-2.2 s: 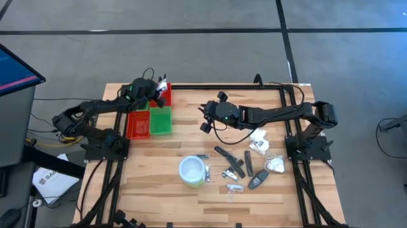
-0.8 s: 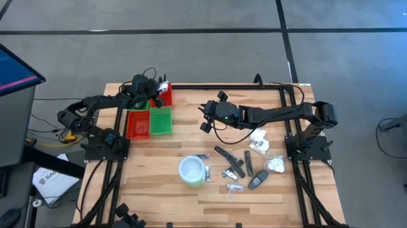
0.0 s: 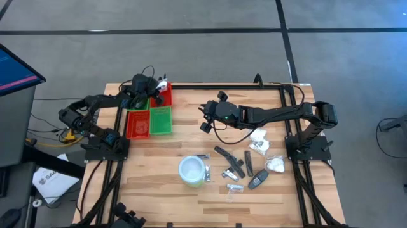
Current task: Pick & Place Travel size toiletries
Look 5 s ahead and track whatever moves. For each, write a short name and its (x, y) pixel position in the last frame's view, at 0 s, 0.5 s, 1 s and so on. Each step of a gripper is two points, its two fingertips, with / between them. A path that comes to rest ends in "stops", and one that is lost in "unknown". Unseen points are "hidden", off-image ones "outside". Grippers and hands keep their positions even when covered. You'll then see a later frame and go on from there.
black comb: (225, 155) (225, 155) (225, 155) (225, 155) (225, 155) (225, 155) (225, 154) (225, 154) (232, 138) (245, 109) (249, 101)
robot's left gripper: (158, 86)/(160, 88) (156, 84)/(161, 88) (153, 82)/(158, 85) (160, 80)/(165, 84) (173, 103)/(176, 108) (179, 113)/(181, 119) (181, 118)/(183, 124) stops
robot's right gripper: (199, 108)/(200, 105) (199, 108)/(200, 105) (199, 108)/(200, 105) (205, 120)/(206, 117) (221, 133)/(222, 131) (230, 154)/(231, 152) (229, 164)/(232, 160) (230, 170)/(236, 162) (231, 167)/(234, 163) (233, 164)/(233, 164) (234, 160)/(234, 160)

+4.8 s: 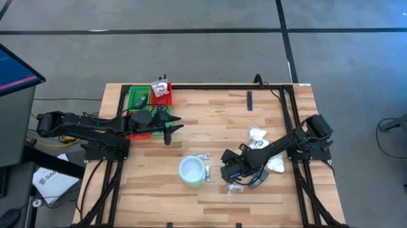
black comb: hidden hidden hidden hidden hidden hidden hidden (225, 167) hidden (204, 127) (203, 127)
robot's left gripper: (181, 119)/(183, 125) (181, 119)/(183, 125) (181, 119)/(183, 125) (181, 119)/(183, 125) (181, 119)/(183, 125) (181, 119)/(183, 125) (181, 119)/(183, 125) (182, 118)/(184, 124) (183, 113)/(185, 118) (193, 118)/(194, 123) (202, 122)/(202, 125)
robot's right gripper: (230, 162)/(230, 162) (235, 162)/(236, 159) (233, 164)/(238, 157) (234, 165)/(240, 158) (232, 167)/(236, 161) (234, 163)/(235, 162) (233, 157)/(233, 157) (222, 144)/(222, 144) (210, 125)/(210, 125) (203, 123)/(203, 123) (204, 124)/(204, 124)

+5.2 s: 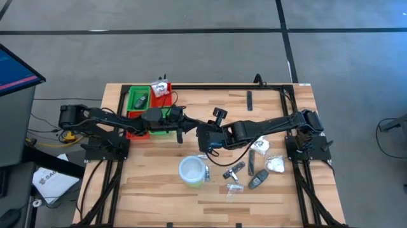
black comb: (203, 127) (204, 126) (202, 125) (176, 118) (165, 115) (155, 113) (151, 116) hidden hidden hidden hidden
robot's left gripper: (201, 122)/(201, 123) (200, 122)/(200, 122) (195, 122)/(195, 122) (171, 116)/(171, 117) (161, 114)/(161, 114) (156, 111)/(156, 111) (156, 113)/(158, 115) (158, 109)/(163, 114) (161, 110)/(167, 116) (166, 113)/(170, 118) (168, 113)/(172, 119)
robot's right gripper: (203, 124)/(203, 124) (205, 127)/(206, 124) (210, 129)/(213, 120) (214, 124)/(218, 116) (216, 120)/(220, 113) (216, 120)/(220, 113) (216, 119)/(220, 113) (216, 119)/(219, 113) (219, 117)/(223, 112) (238, 109)/(242, 107) (247, 106)/(249, 105)

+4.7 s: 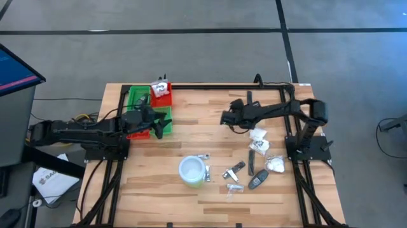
black comb: (249, 101) (249, 101) hidden hidden hidden hidden hidden hidden hidden (238, 98) (231, 99)
robot's right gripper: (241, 108)/(244, 106) (250, 103)/(252, 103) (251, 99)/(253, 99) (245, 103)/(248, 102) (240, 103)/(247, 102) (235, 101)/(242, 101) (235, 102)/(242, 102) (235, 104)/(242, 104) (233, 106)/(240, 107) (233, 108)/(238, 108) (233, 108)/(233, 108)

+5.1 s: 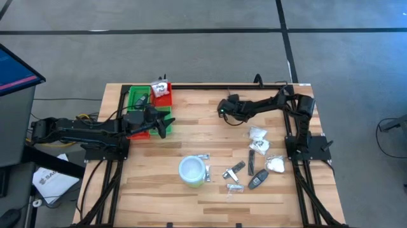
black comb: (230, 99) (209, 96) (189, 95) (178, 103) (174, 109) (175, 112) (176, 114) (173, 115) (163, 115) (153, 115) (147, 119)
robot's left gripper: (170, 112)/(175, 118) (171, 112)/(175, 118) (171, 108)/(175, 114) (173, 107)/(176, 114) (173, 106)/(176, 113) (173, 109)/(174, 115) (174, 112)/(174, 113) (173, 111)/(173, 111) (166, 110)/(166, 110) (159, 111)/(159, 111) (158, 113)/(158, 113)
robot's right gripper: (231, 108)/(231, 108) (213, 103)/(213, 103) (197, 103)/(197, 103) (187, 111)/(187, 111) (185, 114)/(185, 114) (184, 116)/(184, 116) (184, 118)/(185, 116) (191, 116)/(192, 114) (201, 119)/(201, 117) stops

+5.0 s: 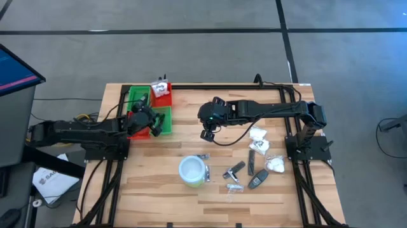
white toiletry packet: (257, 134) (257, 134) (257, 134) (257, 134) (257, 134) hidden hidden hidden (256, 131) (251, 129) (236, 128)
robot's left gripper: (158, 113)/(158, 113) (160, 112)/(160, 113) (159, 109)/(163, 114) (164, 110)/(169, 116) (171, 119)/(175, 127) stops
robot's right gripper: (202, 121)/(203, 119) (202, 121)/(203, 119) (202, 121)/(203, 119) (211, 127)/(212, 125) (229, 141)/(230, 140) (253, 145)/(254, 145) (258, 137)/(258, 137) (252, 139)/(257, 135) (253, 140)/(258, 135) (249, 133)/(249, 133) (237, 128)/(237, 128)

